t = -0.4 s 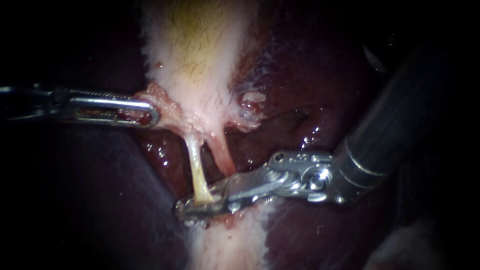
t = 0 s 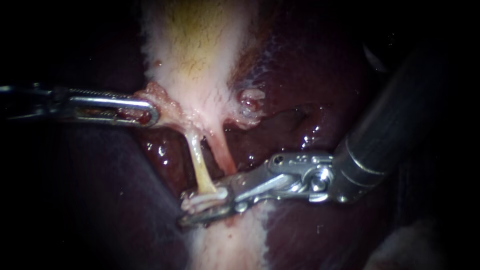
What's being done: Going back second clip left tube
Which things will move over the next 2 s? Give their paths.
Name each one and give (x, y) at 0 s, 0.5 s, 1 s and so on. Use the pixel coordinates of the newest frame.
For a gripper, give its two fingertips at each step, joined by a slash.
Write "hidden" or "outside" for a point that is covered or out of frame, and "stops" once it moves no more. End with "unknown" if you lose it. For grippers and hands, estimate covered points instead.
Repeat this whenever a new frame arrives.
white surgical clip: (204, 198) (205, 184) (204, 179) stops
right gripper: (184, 195)/(180, 222) (188, 178)/(184, 217) (215, 153)/(204, 195) (260, 139)/(258, 186) (276, 135)/(275, 181)

